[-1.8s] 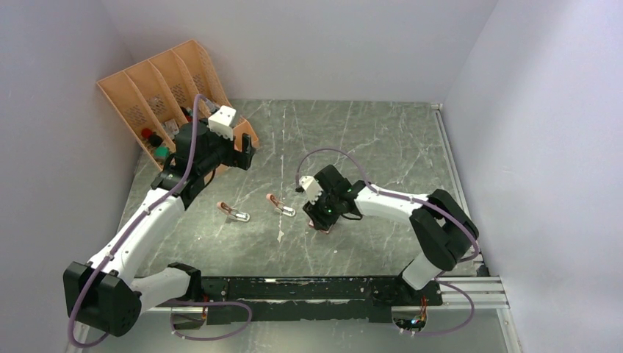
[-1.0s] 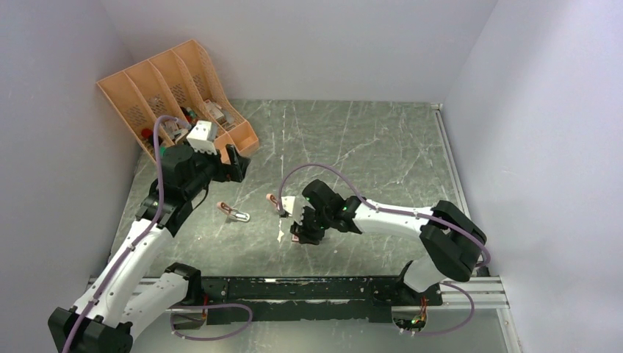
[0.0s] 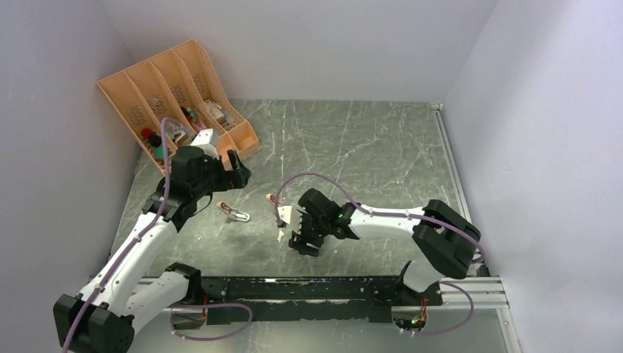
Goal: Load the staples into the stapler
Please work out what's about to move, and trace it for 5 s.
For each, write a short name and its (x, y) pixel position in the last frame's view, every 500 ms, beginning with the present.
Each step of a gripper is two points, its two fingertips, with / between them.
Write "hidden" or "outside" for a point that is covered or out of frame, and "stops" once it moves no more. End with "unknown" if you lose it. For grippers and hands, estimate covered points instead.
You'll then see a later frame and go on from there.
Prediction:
robot's left gripper: (224, 173)/(250, 171) (238, 192)/(259, 189) (259, 231)/(274, 227) (272, 237)/(283, 234) (277, 237)/(286, 235) (279, 238)/(287, 236) (280, 240)/(287, 238) (285, 240)/(291, 238) stops

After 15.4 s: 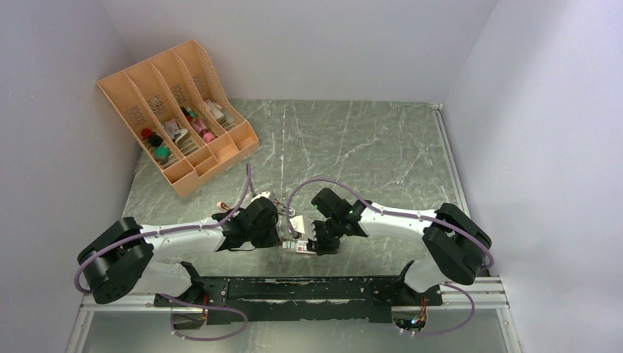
white and red staple box sleeve: (307, 248) (310, 248) (313, 232) (317, 228) (329, 219) (342, 209) (345, 205) hidden hidden hidden hidden
cardboard tray of staples: (293, 246) (288, 246) (288, 246) (295, 240) (312, 231) (330, 223) (335, 219) stops
silver staple strip: (289, 246) (284, 246) (284, 246) (291, 240) (308, 231) (326, 223) (331, 219) hidden hidden hidden hidden
short silver staple strip: (294, 246) (289, 246) (289, 246) (296, 240) (313, 231) (331, 223) (336, 219) hidden hidden hidden hidden
robot's left gripper: (279, 241)/(279, 241) (273, 242)/(274, 242) (273, 242)/(274, 242) (281, 237)/(281, 237) (303, 227)/(303, 227) (324, 217)/(324, 217) (317, 209)/(326, 209) (274, 172)/(282, 172) (263, 171)/(269, 173) stops
robot's right gripper: (318, 254)/(316, 243) (321, 255)/(320, 243) (326, 233)/(330, 221) (339, 205)/(353, 192) (344, 191)/(361, 180) (348, 183)/(368, 176) (350, 180)/(370, 180) (333, 202)/(339, 202) (332, 212)/(337, 212) (335, 217)/(337, 217) (335, 219)/(338, 219)

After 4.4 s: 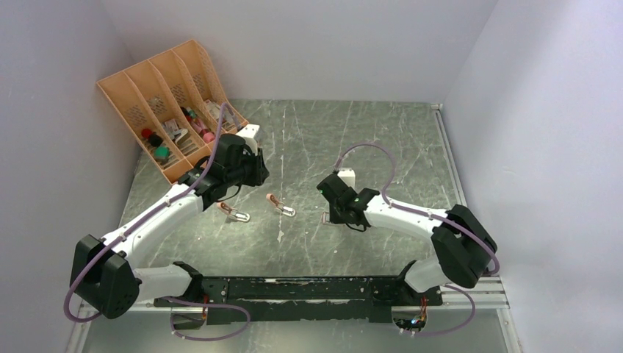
robot's left gripper: (264, 172)/(268, 173) (265, 173)/(269, 174) (265, 173)/(269, 174) (265, 173)/(268, 174) (266, 175)/(269, 176) (269, 194)/(272, 194) (282, 209)/(285, 209) (280, 217)/(287, 218) (267, 202)/(274, 202) stops
robot's right gripper: (335, 216)/(337, 216) (335, 219)/(338, 219) (336, 221)/(338, 221) (338, 216)/(338, 216) (325, 215)/(325, 215) (307, 234)/(313, 230) (315, 224)/(322, 220) (316, 224)/(325, 218) (305, 231)/(311, 220) (292, 240)/(296, 227) (291, 242)/(294, 229)

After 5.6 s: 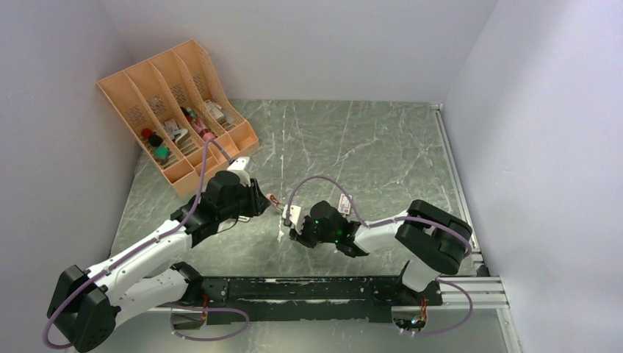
robot's left gripper: (264, 201)/(270, 201) (264, 200)/(269, 201) (263, 199)/(269, 200) (264, 212)/(269, 212) (264, 215)/(269, 214) (258, 209)/(265, 208) (257, 208)/(263, 208) (257, 208)/(263, 208) (257, 208)/(264, 208) (258, 176)/(276, 184) (270, 185)/(275, 218)
robot's right gripper: (290, 237)/(291, 233) (286, 228)/(287, 225) (290, 233)/(299, 217) (297, 232)/(307, 218) (298, 244)/(304, 226) (274, 257)/(277, 238) (272, 255)/(275, 240) (272, 250)/(273, 245) (274, 246)/(275, 242) (286, 209)/(288, 205) (291, 207)/(292, 202)

